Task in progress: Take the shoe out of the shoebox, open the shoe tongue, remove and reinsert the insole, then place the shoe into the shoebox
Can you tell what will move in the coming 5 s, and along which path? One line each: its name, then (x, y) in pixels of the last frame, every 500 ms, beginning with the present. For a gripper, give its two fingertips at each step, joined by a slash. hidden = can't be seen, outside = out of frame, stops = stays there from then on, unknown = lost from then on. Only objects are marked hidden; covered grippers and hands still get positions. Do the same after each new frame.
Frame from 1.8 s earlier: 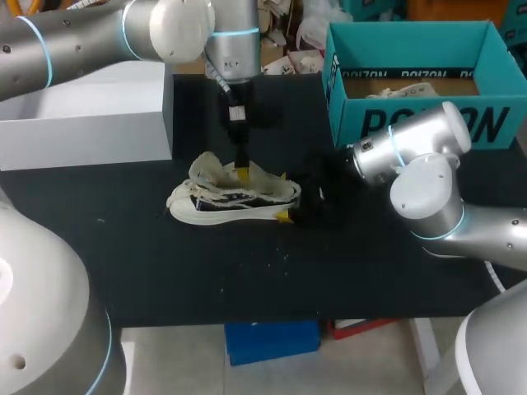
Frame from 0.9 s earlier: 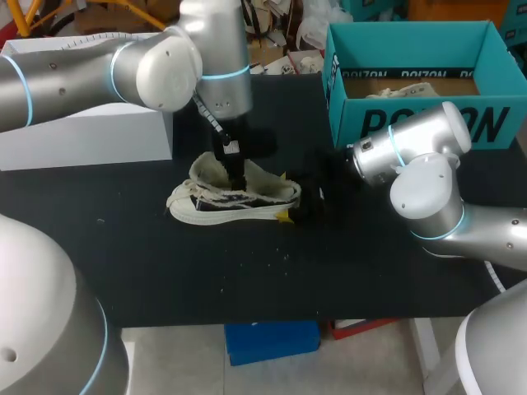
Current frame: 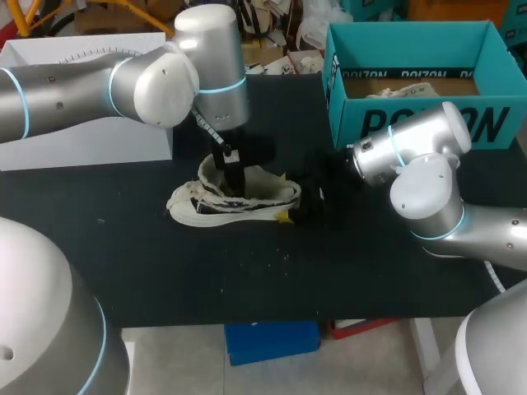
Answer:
robot's left gripper: (244, 205)/(245, 213) (239, 206)/(242, 214) (240, 201)/(243, 210) (239, 196)/(243, 205) (238, 196)/(240, 204) (240, 198)/(241, 203) (244, 196)/(244, 198) (242, 192)/(242, 192) (248, 187)/(248, 194) (252, 186)/(252, 202) (271, 181)/(269, 197)

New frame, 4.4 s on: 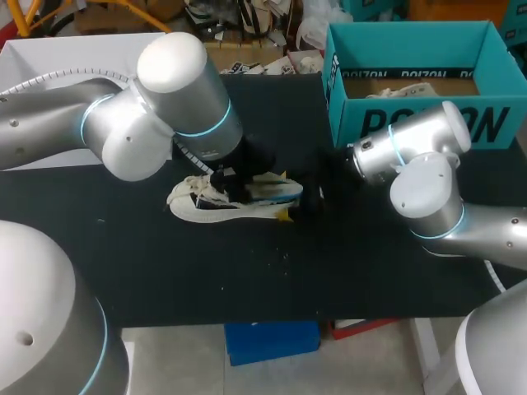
blue and white insole: (245, 193) (246, 193) (247, 193) (247, 193) (247, 192) (249, 190) (258, 177) (267, 154) (262, 145) (261, 139) (263, 130)
robot's left gripper: (251, 187)/(251, 203) (266, 183)/(265, 198) (276, 183)/(274, 198) (276, 186)/(274, 202) (281, 185)/(281, 202) (281, 194)/(280, 198) (287, 177)/(287, 181) (297, 140)/(297, 142) (292, 133)/(292, 136) (287, 117)/(286, 120) (283, 106)/(283, 108)

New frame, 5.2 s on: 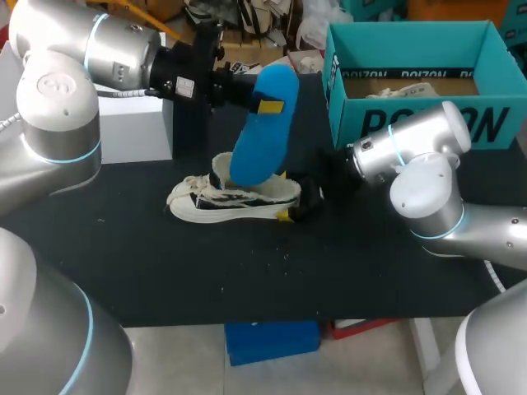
blue and white insole: (263, 127) (268, 112) (273, 85) (272, 78) (271, 71) (271, 65) stops
robot's left gripper: (283, 105)/(283, 107) (283, 82)/(282, 83) (283, 43)/(282, 44) (277, 12)/(275, 14) stops
robot's right gripper: (275, 217)/(274, 190) (275, 217)/(274, 190) (275, 217)/(274, 190) (275, 217)/(274, 190) (276, 217)/(275, 191) (286, 214)/(282, 184) (286, 204)/(282, 173) (281, 202)/(276, 172) (277, 203)/(274, 173) (268, 198)/(266, 167) (273, 203)/(271, 171)

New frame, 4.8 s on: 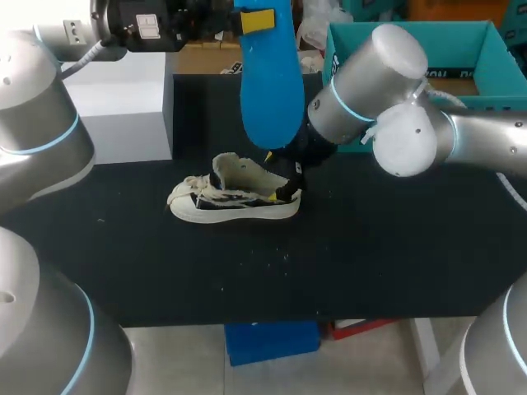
black and white canvas shoe: (235, 193) (235, 193) (235, 193) (235, 193) (235, 193) (235, 193) (235, 193) (235, 193) (235, 193) (238, 192) (247, 181)
robot's right gripper: (270, 200)/(267, 167) (277, 208)/(275, 176) (278, 218)/(278, 186) (284, 221)/(282, 189) (287, 193)/(280, 162) (272, 187)/(265, 157) (256, 191)/(251, 162) (244, 195)/(243, 167) (246, 190)/(245, 182) (245, 186)/(245, 185) (259, 168)/(259, 168)

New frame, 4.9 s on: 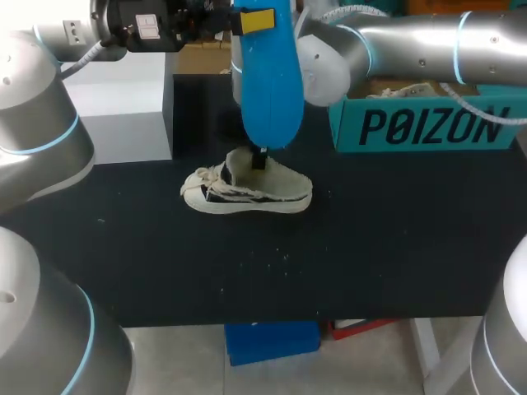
black and white canvas shoe: (247, 184) (249, 166) (250, 148) (252, 159) (253, 171) (256, 179) (260, 182) stops
robot's right gripper: (255, 176)/(255, 176) (267, 145)/(268, 145) (263, 142)/(264, 142) (266, 153)/(266, 153) (267, 168)/(267, 168) (267, 176)/(269, 175) (254, 168)/(285, 169) (251, 149)/(291, 156) (257, 146)/(293, 155) (272, 127)/(302, 146) (288, 115)/(308, 143)

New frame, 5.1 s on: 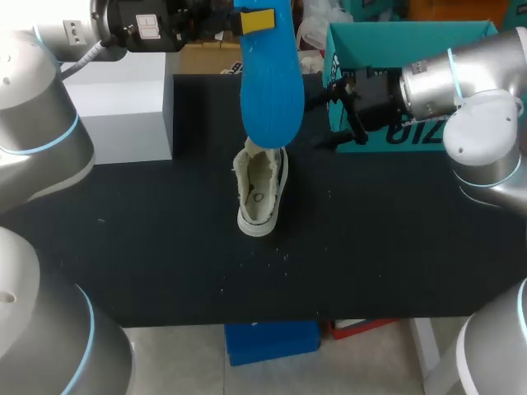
blue and white insole: (271, 65) (271, 65) (276, 72) (274, 79) (277, 116) (272, 147) (272, 174) (272, 191) (259, 205) (252, 199) (251, 185)
robot's left gripper: (274, 15)/(273, 17) (274, 15)/(273, 17) (286, 42)/(285, 45) (290, 57)/(290, 62) (292, 111)/(291, 116) (282, 145)/(282, 150) (290, 184)/(289, 189) (283, 212)/(282, 217) (275, 244)/(275, 246) (263, 239)/(263, 240) (267, 210)/(266, 212)
robot's right gripper: (289, 113)/(307, 141) (294, 102)/(305, 135) stops

